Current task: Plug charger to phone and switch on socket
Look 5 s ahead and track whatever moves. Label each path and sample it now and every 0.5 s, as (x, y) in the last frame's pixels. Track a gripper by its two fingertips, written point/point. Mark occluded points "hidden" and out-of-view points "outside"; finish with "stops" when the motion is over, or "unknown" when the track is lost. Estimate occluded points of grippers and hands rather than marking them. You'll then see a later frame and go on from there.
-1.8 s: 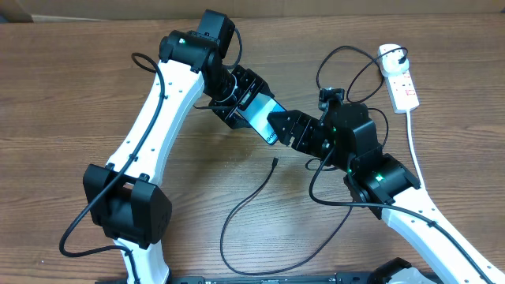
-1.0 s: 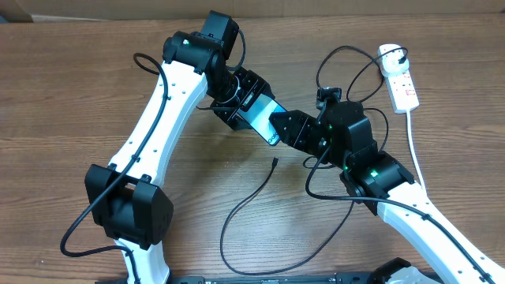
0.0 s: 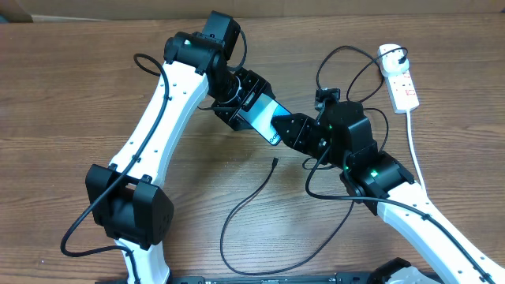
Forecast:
Galaxy smartphone: (264, 116) (264, 115) (265, 115) (266, 115) (265, 114) (262, 113) (260, 113) (256, 115) (254, 115) stops
robot's left gripper: (254, 125)/(271, 100) (254, 124)/(271, 100) (253, 125)/(272, 99) (250, 124)/(276, 92) (190, 119)/(224, 91) (115, 193)/(157, 163) (166, 175)/(196, 144) (213, 149)/(230, 120) (245, 130)/(255, 105) (245, 128)/(253, 106) (243, 124)/(249, 106)
robot's right gripper: (275, 122)/(280, 124) (275, 123)/(278, 124) (277, 124)/(277, 124) (277, 125)/(277, 125) (280, 123)/(280, 123) (283, 123)/(283, 123) (273, 124)/(273, 124) (269, 126)/(269, 126) (265, 125)/(265, 125) stops

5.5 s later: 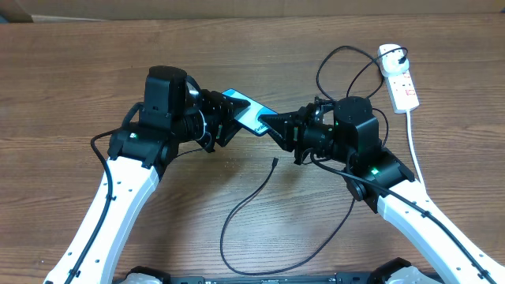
Galaxy smartphone: (250, 112) (249, 114) (248, 114) (242, 116) (236, 118) (203, 139) (202, 139) (211, 131) (220, 135) (226, 138) (225, 138)
robot's left gripper: (243, 122)/(247, 107) (242, 121)/(246, 107) (243, 119)/(246, 109) (244, 115)/(244, 114) (234, 119)/(234, 119) (201, 136)/(201, 136) (202, 140)/(202, 140) (213, 127)/(213, 127) (219, 139)/(219, 139) (227, 139)/(227, 139) (223, 139)/(223, 139)
robot's right gripper: (261, 122)/(261, 122) (261, 124)/(261, 124) (261, 124)/(261, 124) (260, 119)/(260, 130) (256, 108)/(262, 143) (291, 137)/(311, 167) (294, 144)/(319, 171) (288, 158)/(305, 170) (287, 160)/(300, 169) (288, 159)/(294, 163) (280, 153)/(293, 161)

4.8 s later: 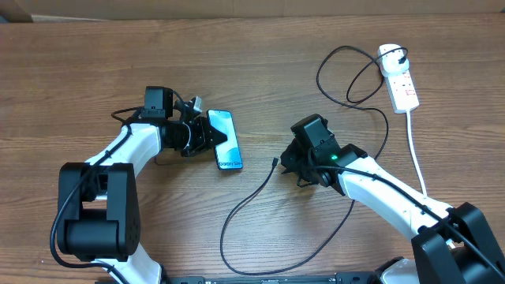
robot's right gripper: (285, 157)/(295, 164) (271, 159)/(285, 167) (270, 164)/(279, 170) (270, 167)/(274, 170) stops

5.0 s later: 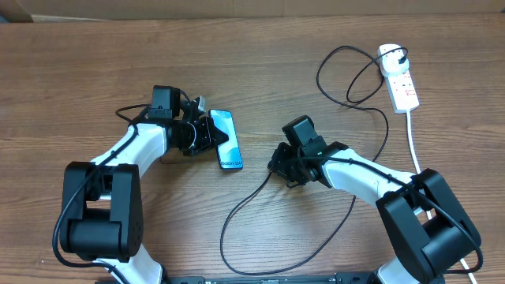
Galaxy smartphone: (226, 139) (226, 139) (232, 134) (229, 120) (223, 108) (216, 107) (210, 113) (208, 116) stops
black charging cable plug: (274, 163) (274, 163) (269, 163) (258, 163) (249, 166) (252, 168) (269, 163) (276, 162) stops
robot's left gripper: (226, 140)/(226, 139) (226, 140)/(226, 140) (230, 136)/(230, 136) (240, 125)/(240, 125) (218, 108)/(218, 108) (215, 102)/(215, 102) (209, 114)/(209, 114) stops
robot's right gripper: (273, 166)/(276, 168) (273, 166)/(275, 168) (270, 166)/(270, 166) (261, 158)/(261, 158) (246, 178)/(246, 178) (256, 174)/(256, 174) (283, 170)/(283, 170) (275, 166)/(286, 173) (270, 160)/(280, 168) (270, 162)/(276, 167) (272, 164)/(275, 167)

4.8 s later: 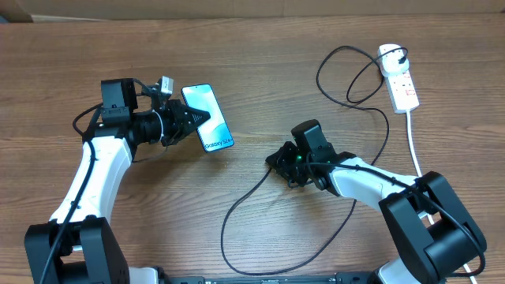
Galaxy smartphone: (208, 118) (208, 119) (208, 119) (212, 110) (217, 97) (221, 100) (225, 102) (227, 104) (230, 106) stops
black charging cable plug: (275, 162) (273, 163) (271, 163) (259, 163) (241, 168) (238, 164) (235, 161) (234, 156) stops
robot's left gripper: (207, 117)/(207, 117) (207, 118)/(207, 118) (207, 118)/(207, 118) (214, 106)/(214, 106) (216, 98)/(216, 98) (224, 102)/(224, 102) (225, 103)/(225, 103) (225, 103)/(225, 103) (230, 105)/(230, 105) stops
robot's right gripper: (271, 162)/(276, 167) (271, 164)/(274, 167) (273, 166)/(273, 166) (258, 159)/(258, 159) (242, 177)/(242, 177) (236, 179)/(236, 179) (235, 172)/(235, 172) (234, 164)/(234, 164) stops

